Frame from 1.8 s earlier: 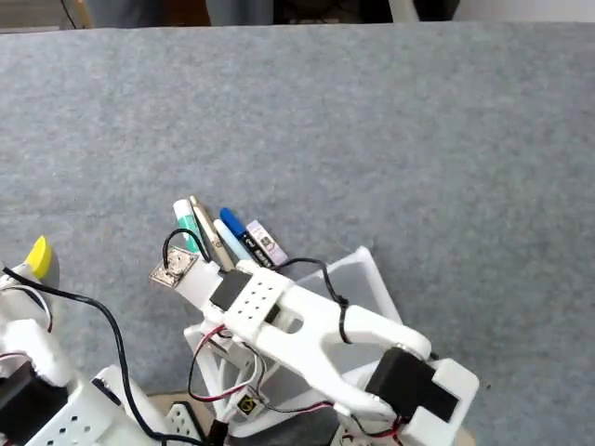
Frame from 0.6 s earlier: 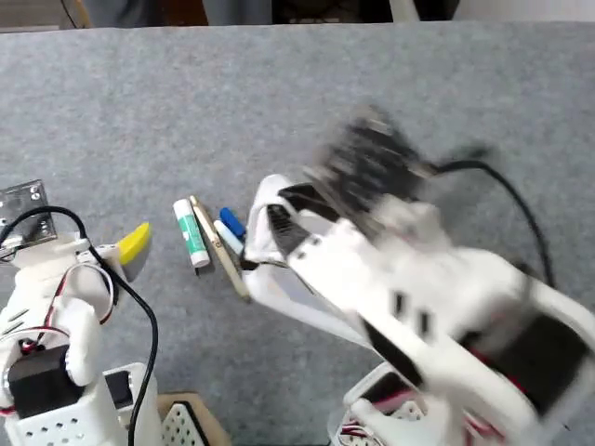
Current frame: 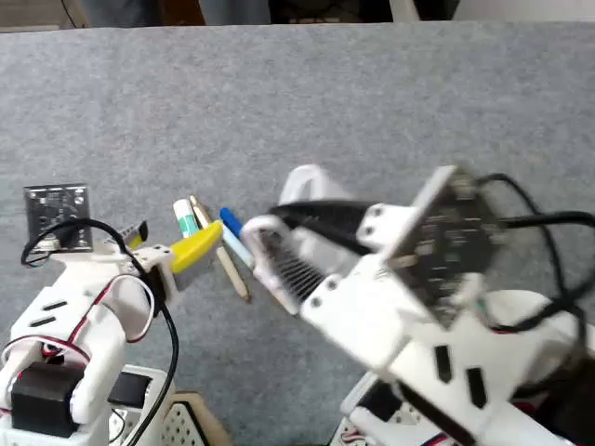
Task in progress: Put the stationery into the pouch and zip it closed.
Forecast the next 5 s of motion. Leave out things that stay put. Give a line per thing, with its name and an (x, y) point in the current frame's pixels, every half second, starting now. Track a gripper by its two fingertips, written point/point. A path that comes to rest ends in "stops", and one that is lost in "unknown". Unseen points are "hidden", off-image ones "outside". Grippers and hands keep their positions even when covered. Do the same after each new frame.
translucent white zipper pouch: (321, 251) (288, 279) (283, 286) (279, 293) (279, 293) (279, 282) (264, 273) (238, 270) (210, 262) (181, 251) (143, 228)
left gripper: (221, 222)/(145, 223) (237, 218)/(166, 216) (250, 232)/(188, 223) (261, 248)/(207, 230) (264, 270)/(222, 242) (252, 282)/(231, 261) (217, 278)/(206, 271) (172, 270)/(162, 270) (138, 265)/(127, 268) (110, 263)/(98, 267) (73, 244)/(63, 250)
right gripper: (259, 230)/(271, 211) (226, 295)/(231, 271) (219, 298)/(223, 275) (213, 300)/(218, 279) (213, 297)/(218, 277) (218, 284)/(224, 262) (253, 257)/(267, 229) (305, 227)/(333, 189) (359, 227)/(397, 193) (415, 246)/(459, 227) (334, 303)/(369, 276)

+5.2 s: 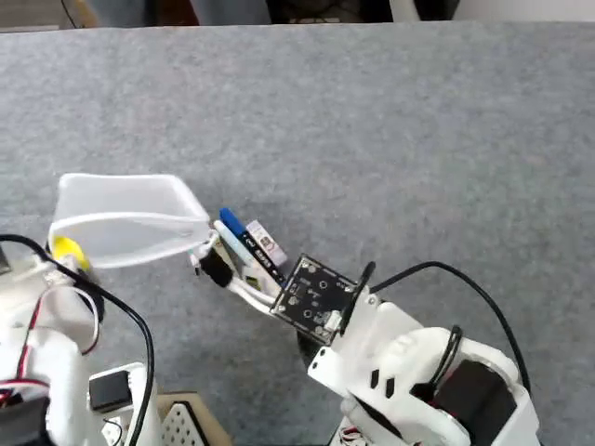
translucent white zipper pouch: (128, 219) (112, 210) (106, 243) (48, 269) (55, 267) (56, 267) (56, 267) (56, 267) (56, 267) (56, 267) (94, 238)
lilac eraser: (267, 243) (267, 243) (267, 243) (267, 243) (267, 243) (267, 243) (267, 243) (267, 243) (266, 250) (263, 236) (298, 191)
blue and black marker: (260, 255) (260, 255) (260, 255) (260, 255) (260, 255) (260, 255) (260, 255) (260, 255) (257, 258) (253, 264) (253, 264)
left gripper: (58, 237)/(49, 243) (40, 231)/(33, 239) (41, 272)/(33, 278) (15, 306)/(6, 311) (19, 302)/(9, 308) (19, 302)/(9, 308) (19, 302)/(9, 308) (19, 302)/(9, 308) (19, 302)/(9, 308) (19, 302)/(9, 308) (39, 258)/(30, 262)
right gripper: (302, 325)/(333, 295) (305, 339)/(327, 297) (323, 266)/(361, 240) (299, 253)/(342, 229) (271, 251)/(306, 232) (252, 239)/(281, 225) (248, 236)/(272, 224) (248, 235)/(267, 225) (250, 241)/(264, 231) (244, 218)/(260, 209) (281, 184)/(303, 175)

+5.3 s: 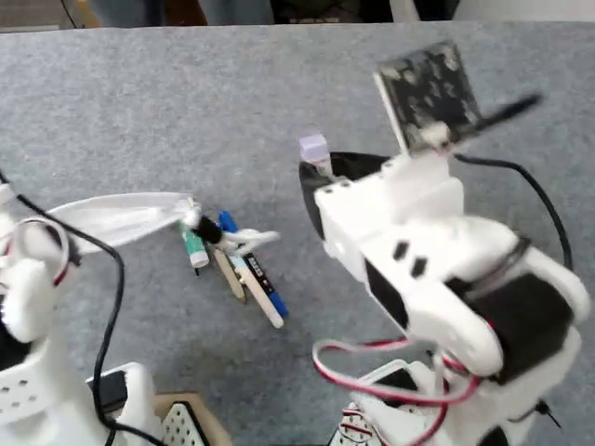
translucent white zipper pouch: (116, 220) (154, 208) (191, 196) (216, 189) (223, 192) (225, 191) (213, 181) (200, 170) (200, 178) stops
lilac eraser: (319, 164) (292, 155) (265, 146) (257, 148) (278, 164) (288, 178) (260, 183) (232, 189) (221, 171) (213, 164) (222, 169)
green and white glue stick: (192, 233) (199, 233) (206, 233) (206, 234) (194, 236) (186, 238) (190, 237) stops
left gripper: (51, 232)/(42, 234) (92, 228)/(82, 229) (132, 223)/(122, 224) (159, 215)/(149, 216) (165, 201)/(155, 202) (167, 189)/(158, 190) (151, 184)/(142, 185) (136, 178)/(126, 181) stops
right gripper: (303, 164)/(329, 154) (275, 157)/(303, 144) (247, 151)/(276, 134) (239, 153)/(269, 135) (260, 169)/(289, 153) (271, 182)/(300, 168) (245, 186)/(270, 171) (218, 190)/(240, 175) (205, 170)/(227, 155) (199, 164)/(219, 148) (206, 171)/(231, 148)

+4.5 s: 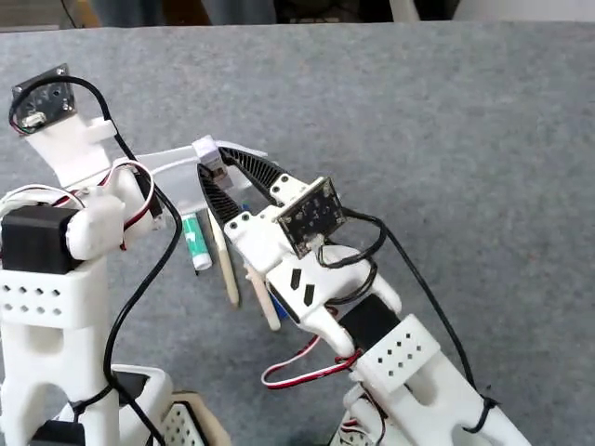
translucent white zipper pouch: (200, 179) (200, 182) (202, 184) (194, 185) (188, 181) (188, 181) (188, 181) (187, 177) (192, 167) (233, 202) (255, 220)
lilac eraser: (213, 164) (222, 169) (228, 167) (221, 176) (200, 176) (198, 177) (194, 182) (186, 182) (167, 167) hidden hidden
left gripper: (138, 180)/(128, 183) (138, 180)/(128, 183) (138, 180)/(128, 183) (130, 180)/(121, 183) (123, 178)/(113, 182) (123, 178)/(113, 182) (123, 178)/(113, 182) (123, 175)/(114, 179) (132, 171)/(123, 174) (172, 209)/(162, 209) (197, 224)/(187, 223)
right gripper: (199, 164)/(219, 148) (206, 171)/(231, 148) (207, 156)/(234, 130) (215, 167)/(243, 140) (227, 195)/(253, 169) (211, 188)/(234, 165) (215, 184)/(231, 168) (230, 187)/(244, 173) (282, 217)/(308, 188) (304, 233)/(330, 207) (305, 250)/(329, 221)

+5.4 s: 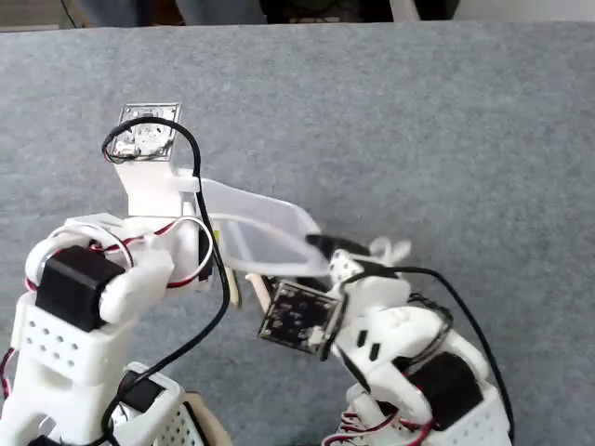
translucent white zipper pouch: (262, 230) (251, 227) (247, 233) (244, 239) (240, 231) (237, 230) (237, 239) (237, 240) (218, 209) (177, 188) (109, 211)
blue and black marker: (263, 261) hidden hidden (275, 283) (275, 283) (277, 282) stops
beige pen: (222, 250) (222, 250) (222, 250) (222, 250) (222, 250) (230, 248) (231, 247) (223, 248) (198, 256) stops
green and white glue stick: hidden hidden hidden (193, 236) (193, 236) (193, 236) (193, 236) (193, 236) (147, 260) stops
left gripper: (217, 230)/(206, 229) (210, 227)/(200, 225) (197, 228)/(186, 227) (184, 230)/(173, 229) (220, 216)/(153, 228) (196, 202)/(149, 206) (173, 213)/(163, 213) (173, 213)/(163, 213) (152, 203)/(142, 204) (113, 191)/(102, 195) (59, 233)/(49, 238)
right gripper: (271, 279)/(307, 238) (268, 275)/(286, 245) (275, 266)/(290, 244) (282, 257)/(294, 243) (277, 247)/(292, 231) (270, 257)/(286, 241) (261, 260)/(278, 241) (262, 260)/(279, 241) (281, 253)/(324, 207) (308, 240)/(351, 205) (292, 227)/(333, 201)

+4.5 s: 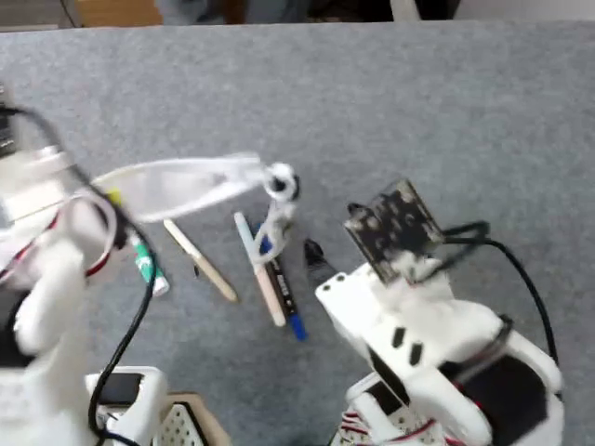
translucent white zipper pouch: (177, 188) (109, 211) (77, 223) (74, 225) (74, 225) (76, 224) (84, 222) (90, 221) (93, 222) (98, 222) (110, 218)
blue and black marker: (281, 281) (281, 281) (281, 281) (281, 281) (282, 280) (278, 268) (252, 230) (214, 201) (158, 187) (116, 176) (130, 173)
left gripper: (113, 191)/(102, 195) (59, 233)/(49, 238) (32, 255)/(22, 260) (28, 258)/(19, 264) (28, 258)/(19, 264) (30, 257)/(21, 263) (38, 253)/(29, 259) (44, 250)/(35, 256) (49, 249)/(39, 255) (54, 247)/(45, 252) (66, 239)/(57, 244)
right gripper: (308, 240)/(351, 205) (292, 227)/(333, 201) (270, 235)/(309, 215) (253, 247)/(281, 232) (255, 247)/(276, 237) (255, 229)/(268, 221) (217, 181)/(235, 168) (169, 148)/(191, 131) (106, 136)/(128, 115) (63, 127)/(86, 103) (96, 126)/(125, 101)

